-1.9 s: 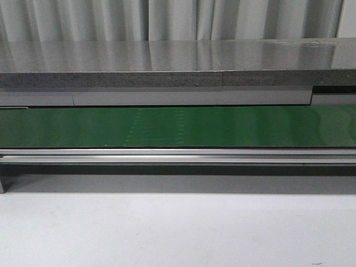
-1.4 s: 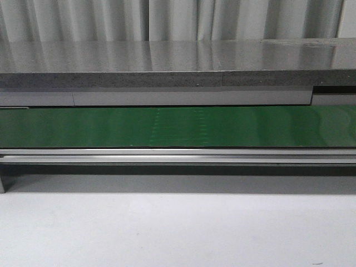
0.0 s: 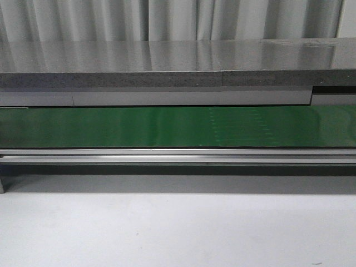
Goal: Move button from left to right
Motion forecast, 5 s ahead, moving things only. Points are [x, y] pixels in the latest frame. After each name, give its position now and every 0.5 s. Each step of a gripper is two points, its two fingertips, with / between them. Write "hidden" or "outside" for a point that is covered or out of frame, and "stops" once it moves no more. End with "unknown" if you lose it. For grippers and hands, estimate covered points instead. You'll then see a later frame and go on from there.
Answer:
black push button with yellow cap: hidden hidden hidden [40, 123] [64, 123] [87, 123] [113, 123] [141, 122] [167, 122] [191, 122] [217, 122]

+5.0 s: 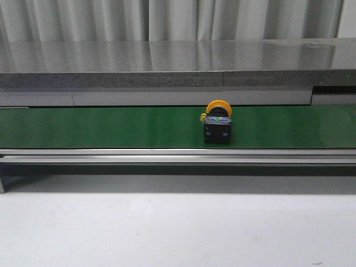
black push button with yellow cap: [217, 122] [247, 122] [275, 122] [301, 122] [324, 102] [337, 71] hidden hidden hidden hidden hidden
robot's right gripper: outside outside [301, 79]/[349, 86] [282, 114]/[324, 117] [291, 126]/[316, 126] outside outside outside outside outside outside

